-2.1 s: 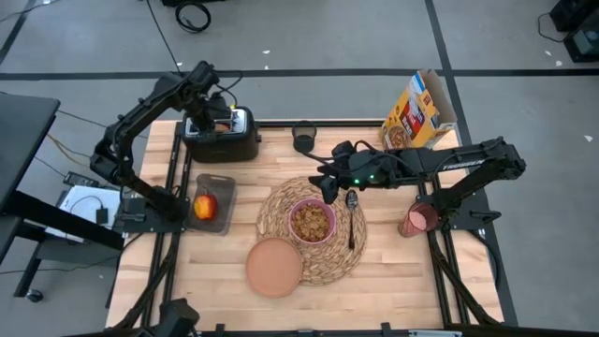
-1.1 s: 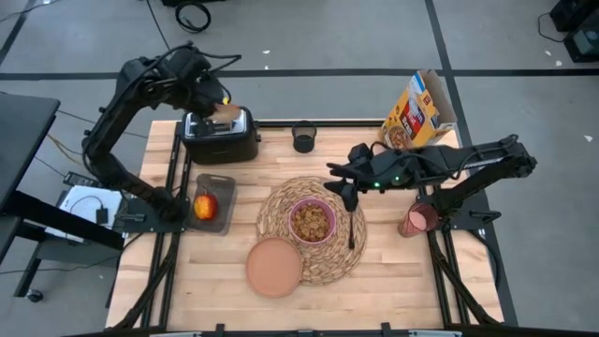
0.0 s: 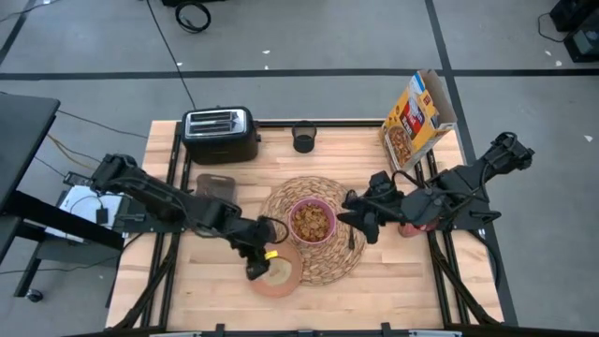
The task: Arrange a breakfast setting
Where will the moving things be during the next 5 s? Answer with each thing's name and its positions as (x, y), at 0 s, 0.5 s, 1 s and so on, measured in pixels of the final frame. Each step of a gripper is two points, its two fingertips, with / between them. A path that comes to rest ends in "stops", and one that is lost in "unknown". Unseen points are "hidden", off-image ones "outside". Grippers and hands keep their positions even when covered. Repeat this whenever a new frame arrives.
bagel half: (276, 271) (277, 259) (279, 257) (277, 265) (277, 259) (277, 256) (277, 256) (280, 254) (285, 253) stops
terracotta plate: (274, 268) (274, 268) (274, 267) (274, 266) (273, 259) (272, 257) (272, 257) (276, 256) (281, 254) stops
robot's left gripper: (267, 263)/(268, 265) (269, 251)/(270, 252) (268, 252)/(272, 256) (270, 243)/(275, 249) (274, 228)/(278, 236) (272, 217)/(276, 224) (238, 261)/(241, 270) (242, 264)/(244, 274) (252, 254)/(254, 263) (249, 258)/(251, 268) (249, 259)/(252, 268)
robot's right gripper: (336, 216)/(341, 205) (337, 222)/(341, 212) (333, 219)/(337, 207) (326, 212)/(331, 201) (325, 208)/(329, 198) (324, 208)/(328, 197) (324, 206)/(328, 195) (326, 213)/(330, 199) (334, 247)/(334, 230) (331, 247)/(328, 232) (328, 240)/(326, 234)

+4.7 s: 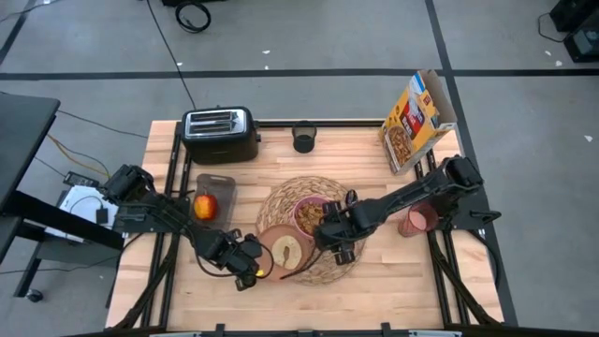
red apple: (205, 207) (205, 207) (205, 207) (205, 207) (205, 207) (205, 207) (205, 208) (208, 209) (217, 212) (218, 214) (217, 208)
robot's left gripper: (249, 258)/(252, 268) (249, 259)/(252, 268) (249, 259)/(252, 268) (245, 265)/(249, 274) (251, 261)/(255, 268) (233, 203)/(243, 212) (193, 195)/(212, 197) (196, 198)/(215, 198) (215, 200)/(233, 201) (208, 215)/(226, 217) (211, 208)/(229, 209)
robot's right gripper: (330, 243)/(327, 230) (328, 239)/(327, 237) (338, 235)/(337, 234) (337, 232)/(337, 231) (336, 233)/(332, 228) (323, 231)/(318, 221) (318, 222)/(316, 209) stops

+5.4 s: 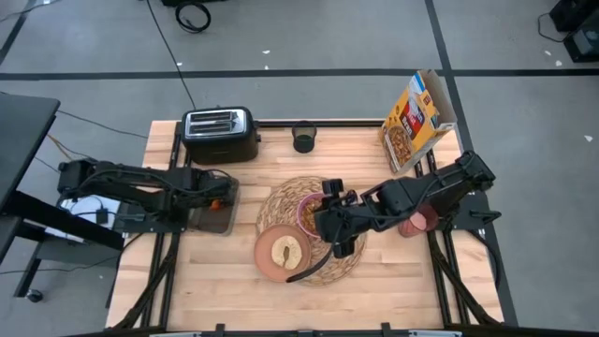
red apple: (214, 199) (214, 197) (214, 181) (215, 177) (215, 178) (214, 175) (212, 171) (212, 168) (240, 163) (252, 182) (254, 187)
clear gray plastic container: (214, 205) (212, 203) (212, 195) (213, 191) (213, 190) (211, 188) stops
robot's left gripper: (205, 204)/(225, 203) (207, 202)/(226, 201) (208, 190)/(227, 187) (210, 186)/(226, 178) (214, 197)/(230, 188) (206, 192)/(222, 182) (204, 184)/(220, 173) (210, 177)/(224, 169) (235, 164)/(250, 171) (253, 175)/(260, 195) (258, 182)/(263, 205)
robot's right gripper: (316, 226)/(314, 213) (313, 223)/(311, 206) (313, 225)/(310, 204) (313, 225)/(310, 202) (313, 223)/(310, 200) (312, 220)/(309, 198) (312, 219)/(308, 196) (309, 215)/(306, 192) (297, 207)/(295, 183) (268, 177)/(273, 154) (253, 185)/(253, 172)

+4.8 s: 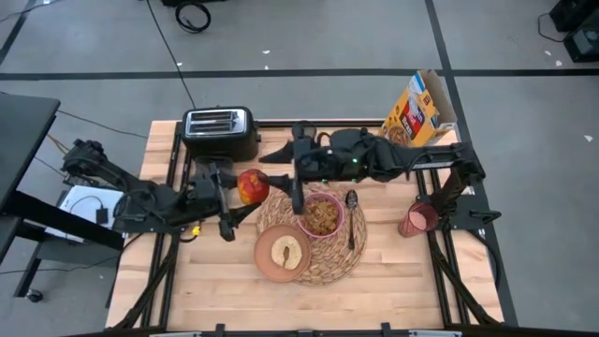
red apple: (253, 186) (256, 189) (256, 189) (255, 186) (255, 185) (258, 188) (261, 190) (264, 193) (271, 197) (278, 201) (281, 202)
robot's left gripper: (255, 180)/(260, 202) (257, 181)/(263, 203) (257, 181)/(263, 203) (254, 176)/(262, 200) (253, 176)/(262, 199) (250, 171)/(262, 196) (235, 174)/(245, 200) (216, 172)/(223, 192) (212, 165)/(222, 181) stops
robot's right gripper: (259, 179)/(260, 161) (253, 185)/(253, 178) (255, 180)/(256, 179) (254, 174)/(254, 173) (254, 172)/(254, 171) (254, 172)/(254, 171) (254, 170)/(254, 170) (257, 183)/(258, 183) (273, 187)/(273, 186) (277, 188)/(278, 187) (277, 192)/(277, 191)

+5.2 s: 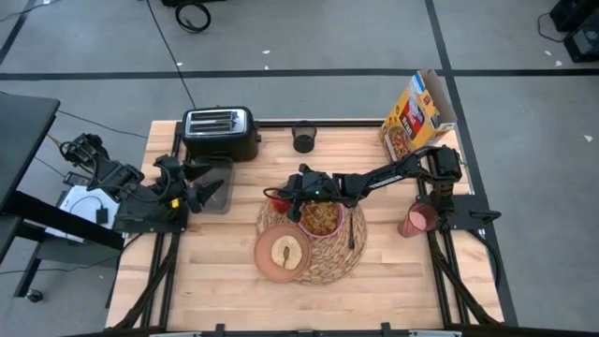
translucent red cup: (418, 220) (418, 220) (418, 220) (418, 220) (418, 220) (418, 220) (417, 220) (392, 196) (360, 167) (342, 157) (340, 158)
robot's left gripper: (214, 166)/(224, 180) (214, 166)/(224, 180) (214, 166)/(224, 180) (222, 174)/(234, 190) (232, 189)/(240, 207) (233, 204)/(234, 228) (232, 206)/(233, 230) (233, 201)/(235, 224) (239, 149)/(246, 165) (238, 130)/(247, 141) (239, 131)/(247, 142)
robot's right gripper: (277, 192)/(278, 191) (276, 196)/(278, 188) (279, 194)/(282, 182) (330, 226)/(333, 212) (394, 230)/(404, 222) (407, 226)/(416, 222) (407, 232)/(411, 230) (397, 213)/(397, 212) (367, 178)/(367, 177) (352, 166)/(352, 166) (347, 167)/(347, 166)

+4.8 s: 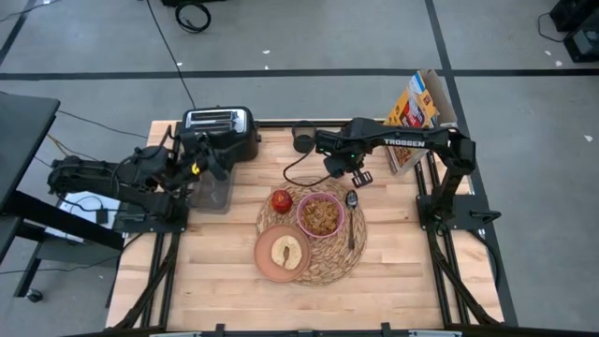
robot's left gripper: (239, 131)/(247, 142) (239, 131)/(247, 143) (242, 135)/(249, 148) (242, 139)/(251, 155) (242, 139)/(251, 156) (244, 151)/(254, 171) (245, 152)/(254, 172) (233, 155)/(239, 177) (225, 167)/(228, 190) (236, 187)/(233, 211) (236, 188)/(234, 211)
robot's right gripper: (349, 167)/(349, 166) (346, 167)/(346, 166) (345, 167)/(343, 162) (348, 167)/(344, 155) (324, 153)/(324, 143) (345, 164)/(344, 162) (359, 172)/(358, 169) (369, 186)/(368, 183) (373, 192)/(373, 190) stops

